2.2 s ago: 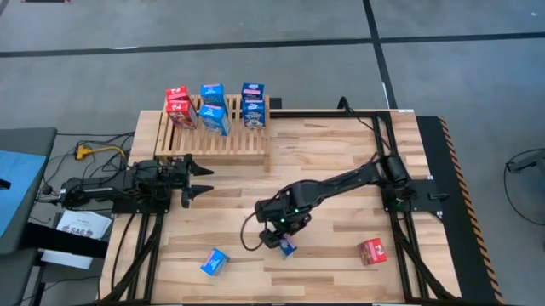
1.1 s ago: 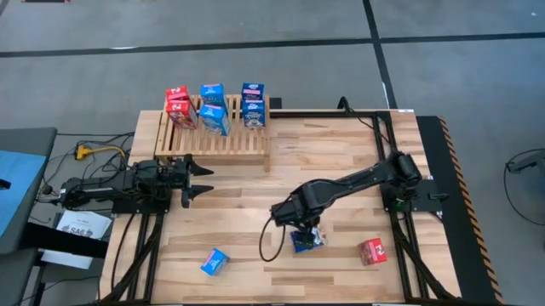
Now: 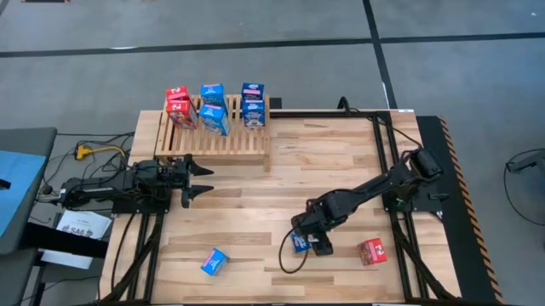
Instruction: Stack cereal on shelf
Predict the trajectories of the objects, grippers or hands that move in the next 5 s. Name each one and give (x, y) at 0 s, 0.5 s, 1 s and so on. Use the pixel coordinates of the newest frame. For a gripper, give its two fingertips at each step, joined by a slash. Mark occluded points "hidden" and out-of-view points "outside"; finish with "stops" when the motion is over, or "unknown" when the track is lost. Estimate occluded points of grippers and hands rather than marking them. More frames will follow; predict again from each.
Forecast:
dark blue cereal box: (308, 237) (306, 227) (304, 218) (304, 210) (304, 203) (304, 202) (305, 200) (304, 199) hidden (300, 187) (300, 186)
robot's right gripper: (315, 247)/(311, 225) (314, 247)/(312, 225) (307, 233)/(310, 211) (300, 216)/(309, 198) (298, 209)/(309, 196) (297, 207)/(306, 197) (297, 206)/(304, 198) (296, 213)/(308, 202) (298, 209)/(310, 198) (303, 202)/(310, 194) (304, 197)/(306, 195)

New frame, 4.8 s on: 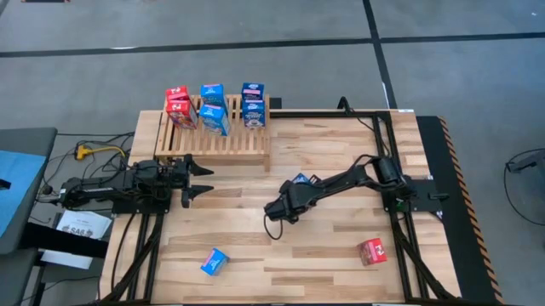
dark blue cereal box: (300, 186) (299, 184) (290, 176) (272, 166) (254, 156) (247, 149) (248, 143) (249, 139) stops
robot's right gripper: (303, 199)/(306, 196) (305, 193)/(305, 193) (300, 188)/(300, 188) (270, 174)/(270, 174) (256, 163)/(256, 162) (263, 152)/(263, 151) (258, 148)/(257, 147) (258, 145)/(258, 144) (258, 146)/(259, 140) (265, 143)/(266, 135) (263, 169)/(263, 160)

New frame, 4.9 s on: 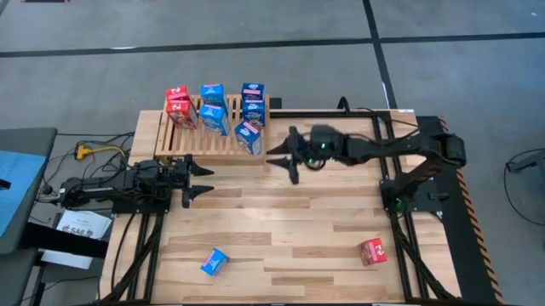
robot's right gripper: (267, 161)/(267, 153) (245, 176)/(247, 166) (243, 161)/(247, 153) (246, 157)/(250, 149) (247, 153)/(252, 145) (243, 162)/(247, 154) (234, 159)/(238, 149) (234, 133)/(237, 123) (240, 131)/(244, 119) (249, 131)/(255, 110) (251, 135)/(257, 113)

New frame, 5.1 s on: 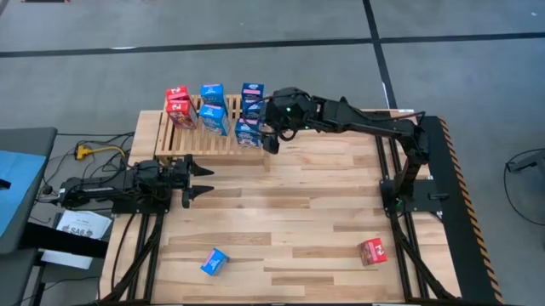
robot's right gripper: (251, 135)/(257, 113) (251, 140)/(257, 118) (251, 137)/(256, 120) (253, 136)/(256, 123) (255, 136)/(258, 124) (256, 135)/(259, 122) (256, 137)/(260, 121) (260, 137)/(265, 119) (275, 148)/(280, 129) (294, 161)/(299, 142) (319, 171)/(326, 153)

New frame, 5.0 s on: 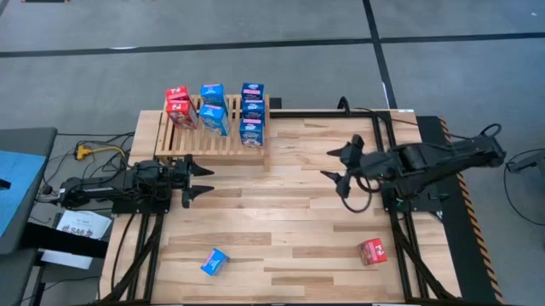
red cereal box: (372, 252) (372, 252) (372, 252) (372, 252) (372, 252) (372, 252) (362, 245) (336, 221) (302, 192) (284, 188) (284, 191)
robot's right gripper: (319, 171)/(326, 153) (335, 186)/(344, 176) (352, 197)/(366, 189) (366, 227)/(384, 224) (365, 245)/(384, 242) (363, 254)/(378, 251) (360, 250)/(369, 247) (337, 223)/(345, 218) (306, 194)/(311, 186) (288, 191)/(289, 181) (284, 199)/(284, 189)

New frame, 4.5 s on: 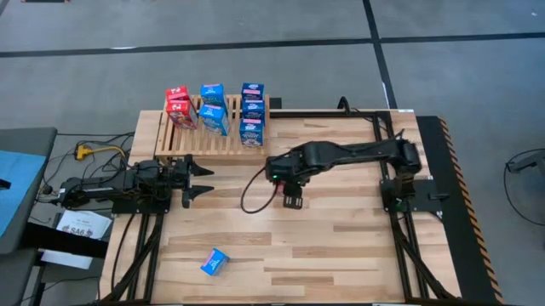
robot's right gripper: (288, 191)/(289, 181) (284, 199)/(284, 189) (283, 201)/(283, 188) (285, 197)/(285, 182) (300, 175)/(301, 158) (322, 179)/(324, 164) (331, 180)/(333, 167) (335, 179)/(337, 166) stops

